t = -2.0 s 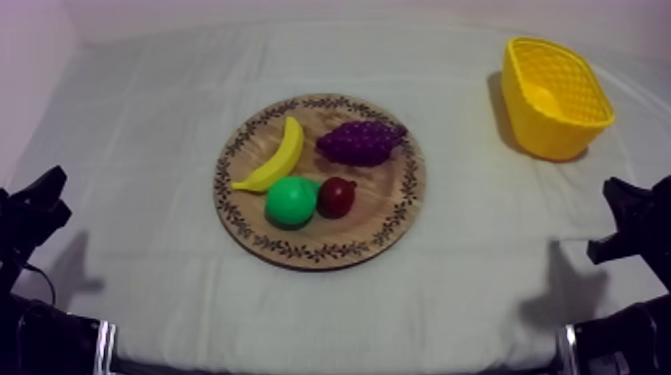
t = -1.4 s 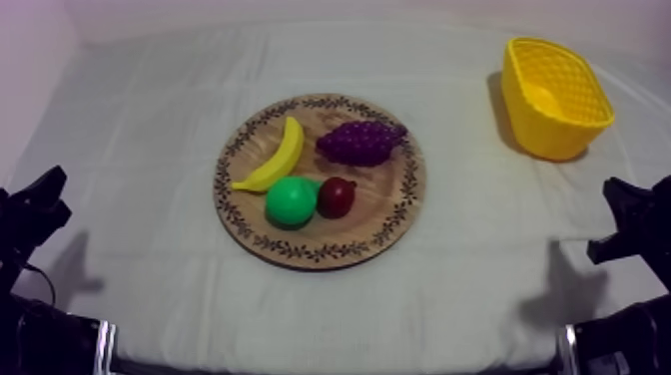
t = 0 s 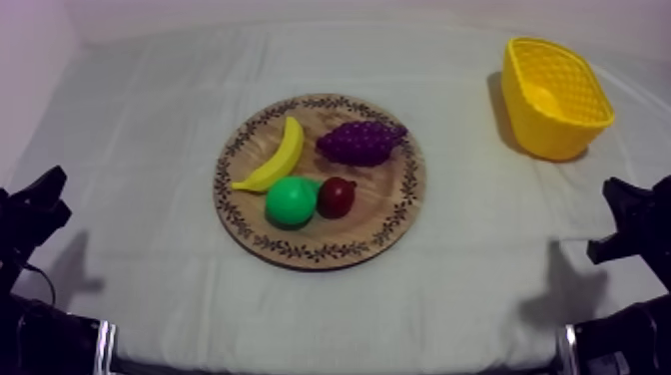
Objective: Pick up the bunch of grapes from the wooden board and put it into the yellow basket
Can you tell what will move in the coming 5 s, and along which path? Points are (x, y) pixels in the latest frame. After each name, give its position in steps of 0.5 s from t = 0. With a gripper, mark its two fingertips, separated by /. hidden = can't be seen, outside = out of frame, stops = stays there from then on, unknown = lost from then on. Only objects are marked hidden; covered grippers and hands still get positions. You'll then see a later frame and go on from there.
robot's right gripper: (614, 193)/(615, 192) (609, 196)/(610, 196) (605, 187)/(605, 187) (603, 134)/(603, 134) (572, 74)/(573, 74) (516, 43)/(516, 42) (477, 9)/(477, 9) outside (398, 11)/(401, 6) (382, 46)/(385, 35) (369, 76)/(381, 33)

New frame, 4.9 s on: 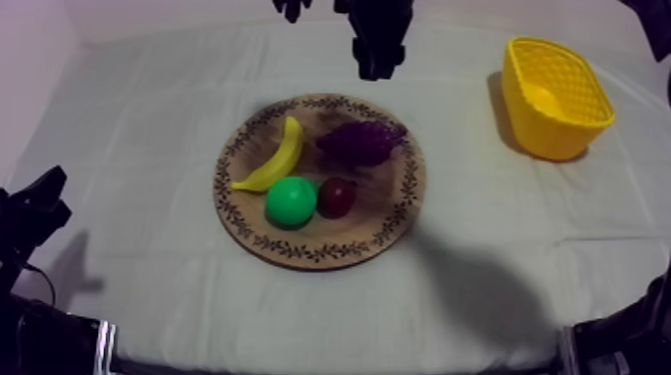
purple bunch of grapes: (361, 142) (361, 142) (361, 142) (361, 142) (361, 142) (363, 122) (389, 69) (435, 36) (488, 19) (539, 3) (568, 21)
robot's right gripper: (370, 72)/(381, 34) (366, 90)/(380, 37) (365, 132)/(376, 83) (366, 151)/(377, 106) (363, 159)/(372, 124) (364, 146)/(373, 113) (384, 90)/(400, 56) (426, 37)/(452, 7) (478, 2)/outside (520, 1)/outside (553, 24)/(589, 17)

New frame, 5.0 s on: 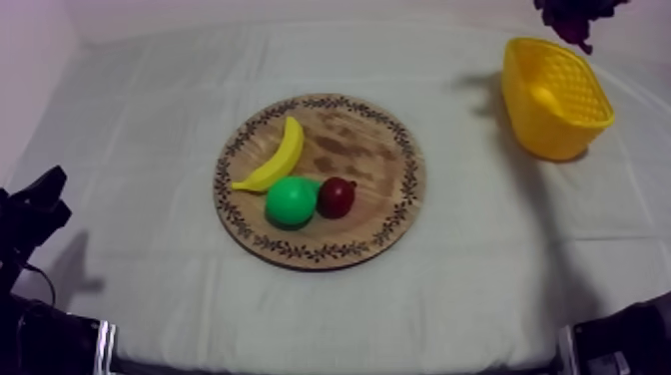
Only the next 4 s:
purple bunch of grapes: (567, 18) (577, 66) (564, 81) (556, 99) (553, 106) stops
robot's right gripper: (551, 21)/(587, 14) (561, 68)/(597, 65) (549, 84)/(588, 82) (564, 71)/(604, 71) (590, 71)/(621, 71) (601, 92)/(627, 90) (615, 143)/(630, 142) (622, 184)/(624, 184) (611, 194)/(612, 193)

